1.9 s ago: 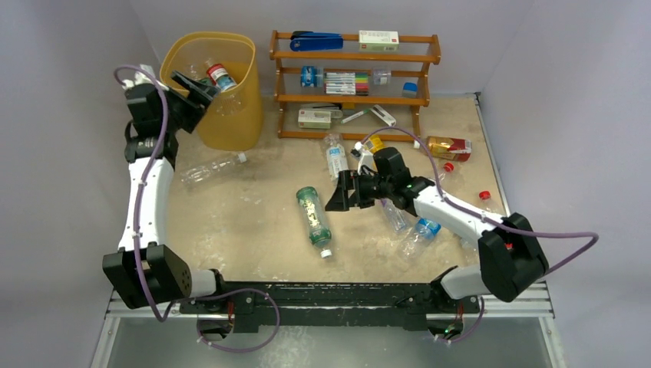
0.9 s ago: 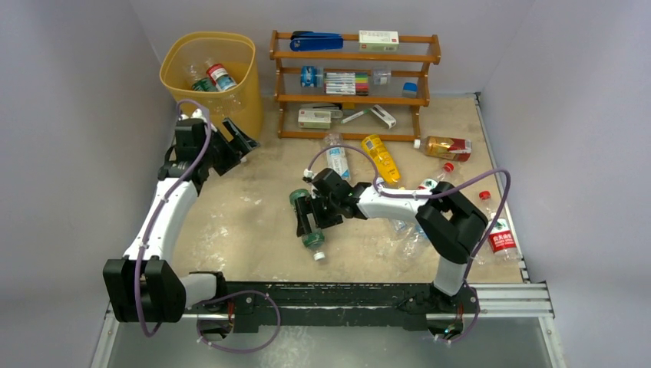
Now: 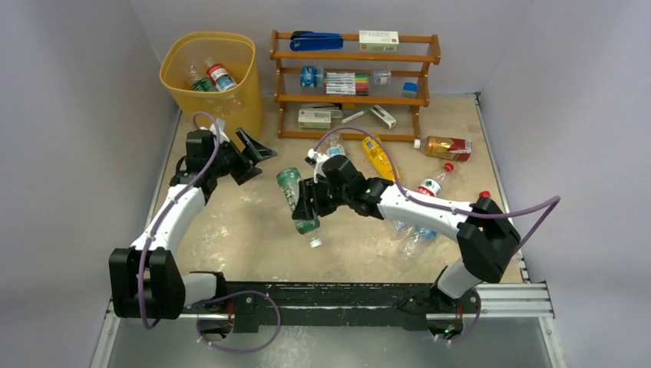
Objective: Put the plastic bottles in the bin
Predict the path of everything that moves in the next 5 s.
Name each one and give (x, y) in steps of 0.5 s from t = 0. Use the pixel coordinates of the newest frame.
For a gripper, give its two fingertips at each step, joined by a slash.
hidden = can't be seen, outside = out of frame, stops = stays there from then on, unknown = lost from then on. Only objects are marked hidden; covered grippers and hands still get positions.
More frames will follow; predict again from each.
green-label plastic bottle: (300, 205) (298, 202) (302, 199) (304, 190) (270, 137) (234, 82) (204, 45) (200, 44) (236, 74) stops
robot's left gripper: (261, 169)/(275, 153) (283, 176)/(299, 162) (291, 178)/(304, 168) (293, 172)/(307, 162) (271, 110)/(284, 99) (207, 42)/(214, 26) (160, 34)/(168, 15) (156, 26)/(170, 4) (170, 44)/(188, 22) (173, 53)/(190, 30) (251, 133)/(269, 118)
robot's right gripper: (294, 216)/(307, 211) (292, 212)/(306, 207) (296, 207)/(309, 203) (299, 202)/(320, 195) (315, 204)/(338, 196) (319, 210)/(342, 203) (317, 214)/(340, 207) (313, 216)/(336, 210) (313, 217)/(336, 210) (316, 213)/(338, 206) (336, 191)/(360, 189)

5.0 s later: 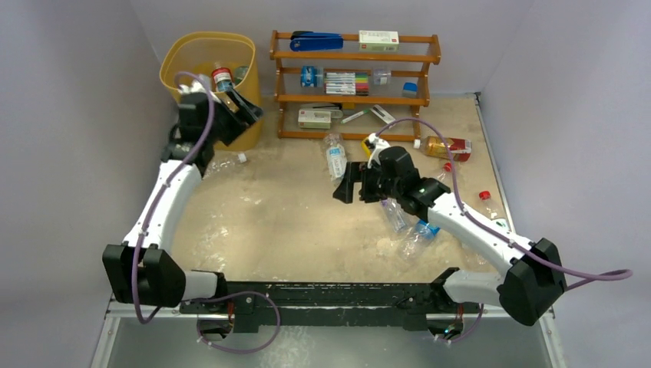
clear bottle with white and blue label: (337, 162) (337, 162) (337, 163) (336, 164) (323, 172) (310, 181) (301, 164) (297, 160) (297, 157) (308, 120) (274, 73)
robot's left gripper: (244, 126)/(262, 111) (271, 182)/(292, 172) (269, 186)/(291, 176) (270, 185)/(291, 175) (283, 177)/(301, 166) (288, 166)/(303, 153) (289, 157)/(303, 143) (290, 157)/(301, 146) (287, 151)/(299, 140) (297, 113)/(310, 101) (269, 67)/(281, 53)
robot's right gripper: (334, 194)/(358, 192) (335, 175)/(359, 174) (327, 166)/(351, 164) (331, 172)/(347, 170) (325, 181)/(337, 179) (306, 193)/(315, 190) (297, 172)/(305, 171) (296, 171)/(305, 173) (299, 170)/(310, 170) (318, 173)/(331, 169) (324, 180)/(336, 176)

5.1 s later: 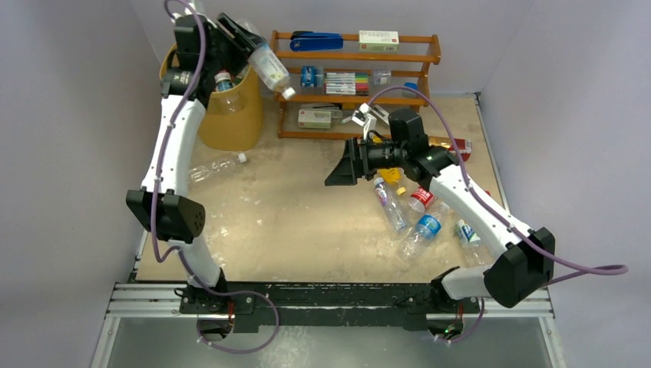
clear bottle with white and blue label: (267, 63) (211, 45) (199, 62) (199, 84) stops
robot's left gripper: (252, 54)/(263, 39) (192, 34)/(199, 17) (182, 58)/(194, 36) (174, 59)/(188, 34) (206, 95)/(221, 73) (285, 152)/(307, 140) (306, 174)/(329, 167) (305, 175)/(328, 168) stops
robot's right gripper: (325, 182)/(338, 176) (327, 186)/(339, 180) (326, 184)/(339, 180) (326, 181)/(341, 177) (324, 167)/(342, 165) (353, 156)/(375, 159) (375, 162)/(400, 170) (378, 164)/(403, 171) (381, 157)/(405, 160) (377, 163)/(400, 164) (378, 164)/(396, 164)

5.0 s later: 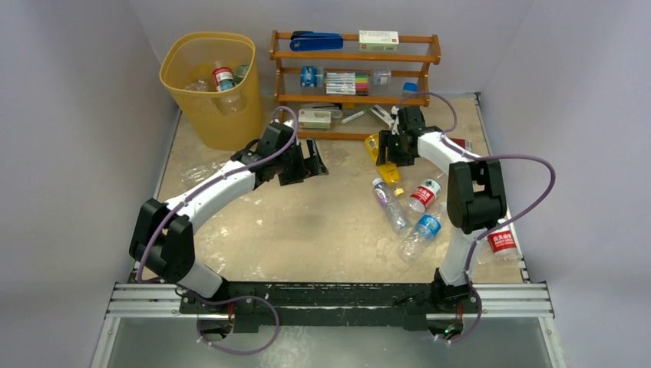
yellow plastic bottle: (384, 163) (382, 149) (361, 141) (339, 147) (335, 150) (331, 151) (327, 152) (322, 157) (292, 130) (240, 77) (204, 47)
robot's left gripper: (303, 179)/(327, 172) (307, 175)/(330, 167) (319, 158)/(337, 147) (318, 152)/(335, 140) (314, 151)/(332, 140) (313, 150)/(329, 140) (310, 150)/(328, 139) (311, 148)/(325, 140) (283, 127)/(298, 118) (221, 62)/(234, 48) (181, 32)/(188, 15)
robot's right gripper: (378, 164)/(396, 164) (380, 147)/(397, 148) (357, 145)/(370, 146) (337, 150)/(346, 151) (332, 154)/(340, 154) (328, 156)/(336, 157) (324, 157)/(331, 158) (319, 161)/(327, 162) (322, 165)/(333, 164) (324, 171)/(336, 170) (325, 175)/(337, 174)

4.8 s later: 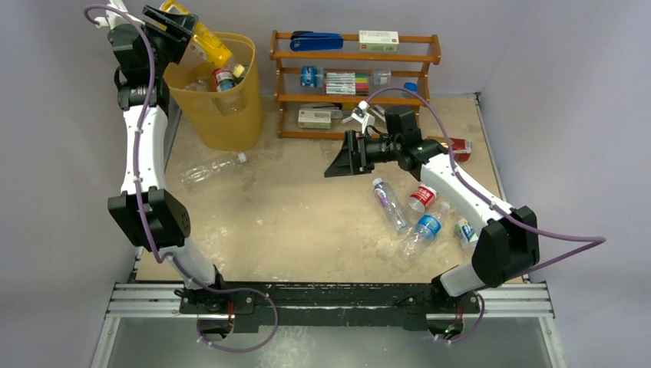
yellow plastic bottle: (205, 42) (201, 58) (192, 75) stops
clear unlabelled bottle with white cap: (212, 169) (212, 169) (212, 169) (212, 169) (212, 169) (212, 169) (211, 161) (212, 161) (214, 164) (213, 159) (220, 133)
robot's left gripper: (187, 34)/(195, 17) (176, 43)/(188, 21) (152, 41)/(165, 16) (132, 85)/(138, 55) (174, 152)/(174, 123) (202, 165)/(202, 138) (212, 177)/(209, 152) (214, 181)/(211, 158) (212, 179)/(212, 161) (205, 167)/(209, 148) (214, 143)/(217, 123)

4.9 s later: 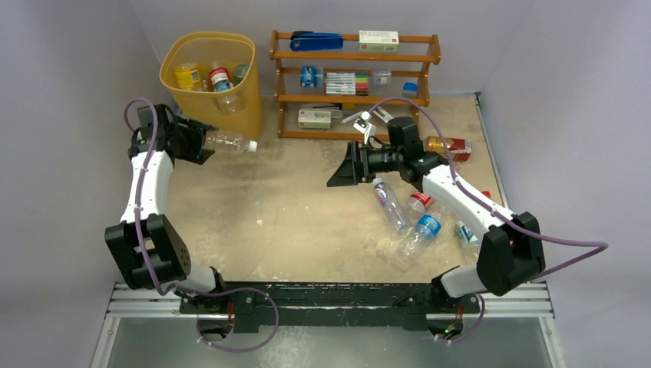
clear unlabelled bottle with white cap: (221, 141) (213, 78) (199, 36) (203, 51) (207, 63) (207, 64) (210, 68) (220, 74) (222, 70) stops
robot's left gripper: (213, 149)/(217, 129) (200, 82)/(200, 61) (183, 39)/(183, 19) (183, 42)/(186, 23) (189, 62)/(198, 39) (183, 63)/(196, 40) (188, 63)/(202, 42) (193, 73)/(205, 51) (169, 40)/(176, 16) (237, 72)/(249, 53) (270, 120)/(285, 105)
robot's right gripper: (327, 184)/(338, 182) (328, 184)/(339, 182) (328, 185)/(339, 183) (329, 187)/(340, 185) (329, 189)/(340, 187) (329, 189)/(340, 187) (329, 189)/(340, 188) (328, 190)/(340, 189) (329, 188)/(341, 187) (340, 173)/(362, 175) (364, 178)/(391, 181)

